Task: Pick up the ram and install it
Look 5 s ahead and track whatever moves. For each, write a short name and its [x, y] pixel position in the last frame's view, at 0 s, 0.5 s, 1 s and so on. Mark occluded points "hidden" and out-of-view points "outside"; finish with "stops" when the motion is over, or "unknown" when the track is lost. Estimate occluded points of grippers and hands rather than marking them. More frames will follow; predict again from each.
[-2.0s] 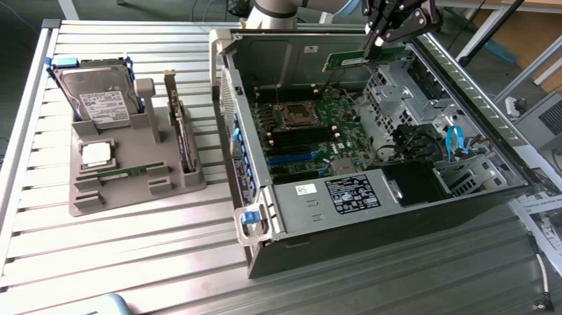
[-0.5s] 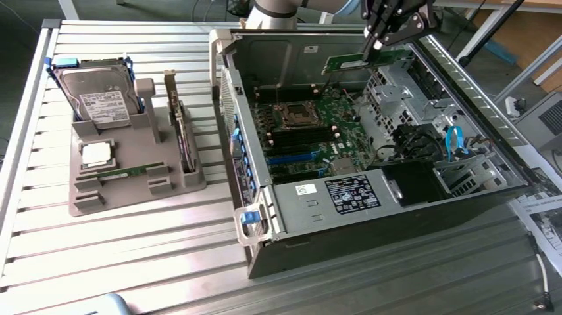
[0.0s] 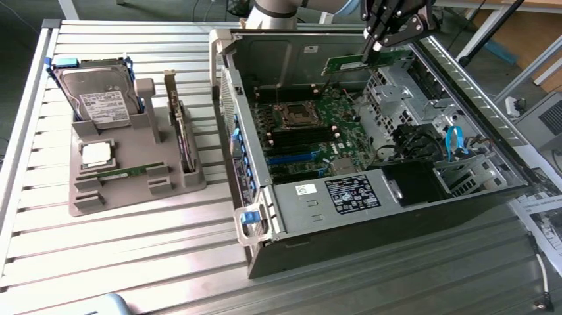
green RAM stick: [365, 62] [365, 63] [365, 65] [364, 66] [363, 67] [362, 67] [361, 68] [360, 69] stops

